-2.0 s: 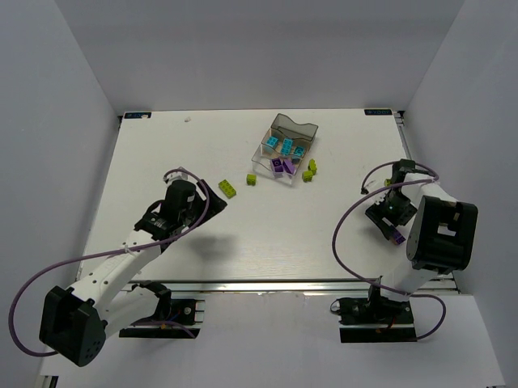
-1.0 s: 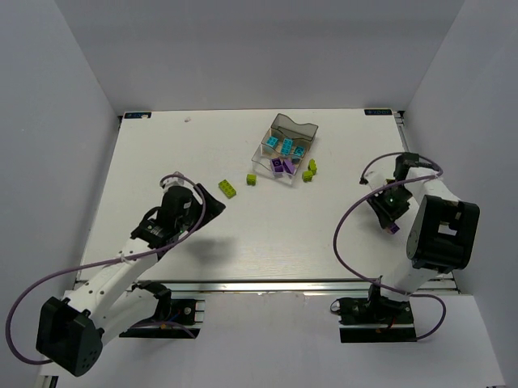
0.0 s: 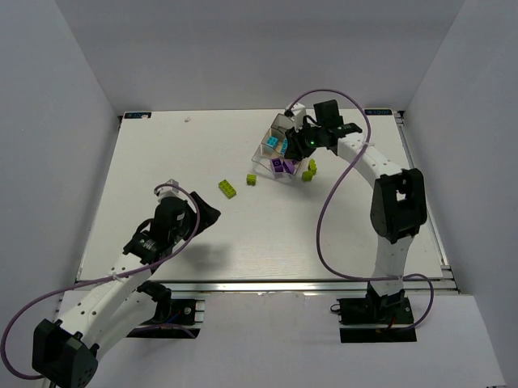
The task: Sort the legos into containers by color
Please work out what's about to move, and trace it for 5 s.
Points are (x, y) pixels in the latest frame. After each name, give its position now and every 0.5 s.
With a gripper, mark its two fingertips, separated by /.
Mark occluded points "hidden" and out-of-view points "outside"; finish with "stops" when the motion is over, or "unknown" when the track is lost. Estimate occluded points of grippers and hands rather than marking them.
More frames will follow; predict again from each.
long lime lego brick: (227, 189) (227, 189) (227, 189) (227, 189) (227, 189) (227, 189) (228, 189) (228, 189) (232, 183) (279, 125) (290, 119)
robot's left gripper: (202, 222)/(218, 212) (201, 223)/(218, 212) (205, 215)/(222, 203) (218, 196)/(229, 189) (218, 190)/(234, 181) (223, 188)/(240, 181) (221, 192)/(236, 186) (223, 193)/(233, 190) (229, 181)/(237, 179) (280, 129)/(287, 124) (290, 125)/(295, 119)
robot's right gripper: (285, 156)/(290, 151) (284, 155)/(290, 150) (282, 154)/(295, 140) (300, 160)/(302, 156) (301, 178)/(306, 169) (309, 183)/(315, 174) (312, 181)/(318, 173) (315, 181)/(322, 172) (328, 172)/(328, 172) (341, 166)/(341, 166) (343, 165)/(343, 165)

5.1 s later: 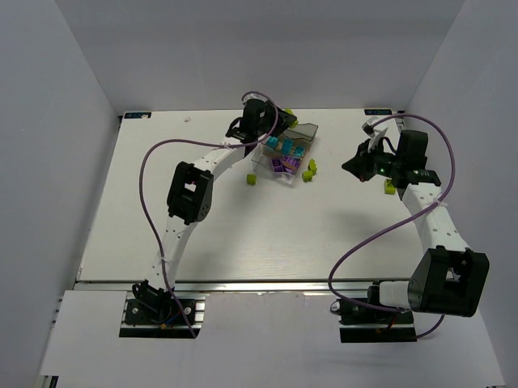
long lime lego brick: (291, 118) (290, 122) (289, 125) (286, 131) stops
lime lego brick: (390, 187) (390, 187) (390, 187) (390, 187) (390, 187) (390, 187) (390, 187) (390, 187) (389, 186) (375, 176) (330, 134)
robot's left gripper: (290, 123)/(294, 118) (289, 128)/(292, 122) (288, 130)/(294, 119) (290, 127)/(292, 124) (247, 143)/(264, 134) (210, 195)/(229, 187) (203, 213)/(222, 203) stops
robot's right gripper: (343, 165)/(343, 165) (343, 167)/(343, 167) (343, 168)/(343, 168) (343, 171)/(348, 168) (362, 180)/(382, 175) (386, 179)/(411, 176) (388, 186)/(409, 186) (383, 185)/(401, 186) (385, 187)/(394, 188) (370, 175)/(377, 174) (321, 130)/(327, 126)

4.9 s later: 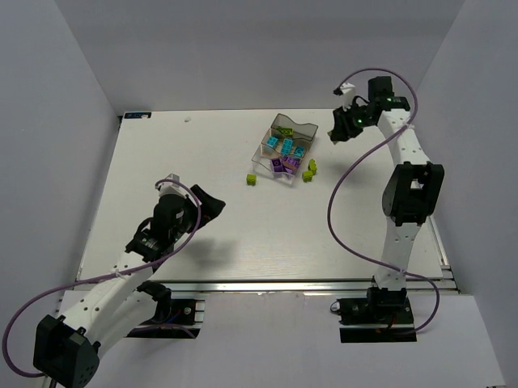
lime lego brick: (333, 136) (315, 127) (302, 124) (301, 132) stops
lime lego brick: (312, 166) (312, 166) (312, 166) (312, 166) (312, 166) (312, 166) hidden (312, 166) (318, 164) (319, 129) (304, 113)
robot's left gripper: (205, 214)/(223, 203) (205, 215)/(222, 203) (205, 219)/(221, 206) (206, 219)/(221, 206) (207, 221)/(224, 208) (207, 219)/(223, 207) (207, 220)/(223, 207) stops
robot's right gripper: (332, 139)/(338, 134) (308, 119)/(314, 115) (301, 124)/(308, 120) (305, 130)/(313, 124) (313, 142)/(321, 138) (311, 161)/(321, 157) (309, 170)/(320, 166) (312, 170)/(317, 168) (321, 169)/(326, 166) (318, 131)/(323, 127) (302, 121)/(306, 118)

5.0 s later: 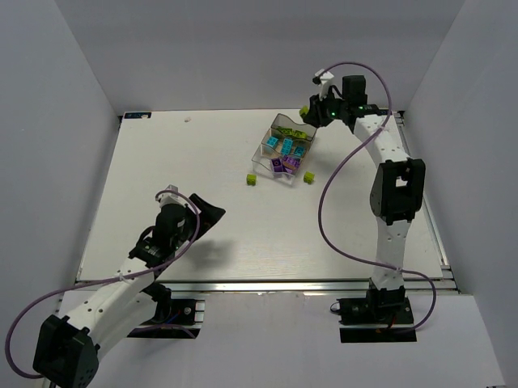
lime lego brick: (304, 112) (299, 120) (305, 134) stops
small lime lego brick: (252, 179) (252, 179) (252, 179) (252, 179) (252, 179) (252, 179) (252, 179) (252, 180) (256, 182) (277, 146) (290, 126)
robot's left gripper: (208, 223)/(223, 211) (208, 227)/(224, 214) (210, 223)/(227, 210) (225, 198)/(235, 190) (241, 181)/(248, 173) (246, 182)/(256, 170) (243, 184)/(251, 171) (246, 184)/(251, 176) (249, 186)/(253, 181) (272, 152)/(276, 147) (287, 133)/(290, 128)
robot's right gripper: (304, 120)/(308, 116) (299, 126)/(304, 123) (297, 133)/(310, 123) (311, 128)/(314, 124) (312, 159)/(327, 143) (322, 166)/(340, 151) (324, 166)/(341, 152) (327, 169)/(344, 156) (328, 169)/(344, 155) (338, 164)/(338, 164) (341, 167)/(341, 167)

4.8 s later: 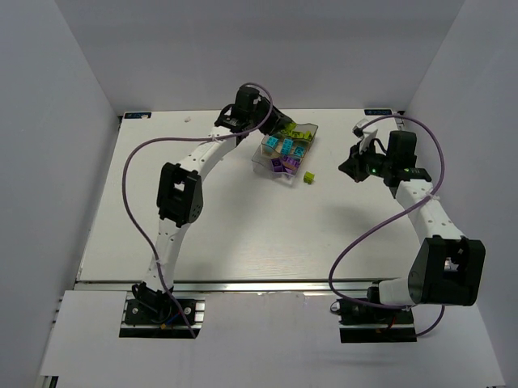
small lime lego brick: (309, 178) (309, 178) (309, 178) (309, 178) (309, 178) (309, 178) hidden hidden hidden hidden (305, 125)
robot's left gripper: (287, 125)/(291, 120) (287, 127)/(289, 122) (282, 122)/(284, 117) (277, 125)/(281, 115) (264, 117)/(265, 117) (212, 175)/(225, 166) (208, 179)/(222, 170) (208, 182)/(222, 172) (208, 182)/(221, 172) (206, 184)/(220, 174) (205, 188)/(218, 178)
robot's right gripper: (339, 166)/(339, 166) (341, 170)/(341, 170) (338, 174)/(341, 172) (333, 179)/(342, 172) (314, 184)/(328, 171) (307, 177)/(319, 164) (305, 182)/(315, 171) (307, 181)/(311, 176) (310, 186)/(313, 182) (310, 158)/(315, 154) (301, 122)/(306, 119)

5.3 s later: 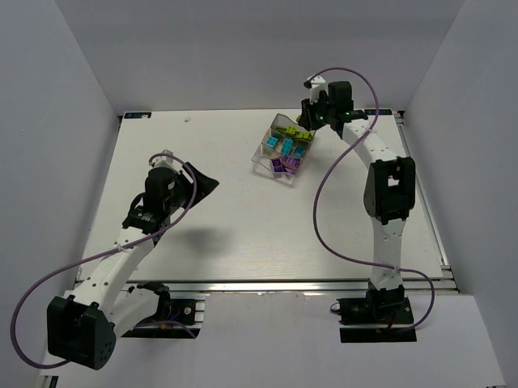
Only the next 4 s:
small lime lego brick: (301, 120) (301, 125) (295, 133) stops
robot's left gripper: (203, 192)/(217, 182) (202, 194)/(216, 184) (198, 194)/(216, 182) (192, 183)/(211, 172) (198, 176)/(218, 166) (201, 172)/(220, 163) (198, 172)/(217, 163) (197, 173)/(216, 164) unknown
robot's right gripper: (300, 122)/(305, 120) (300, 125)/(308, 122) (298, 130)/(316, 121) (317, 141)/(337, 129) (333, 164)/(358, 158) (334, 169)/(359, 163) stops

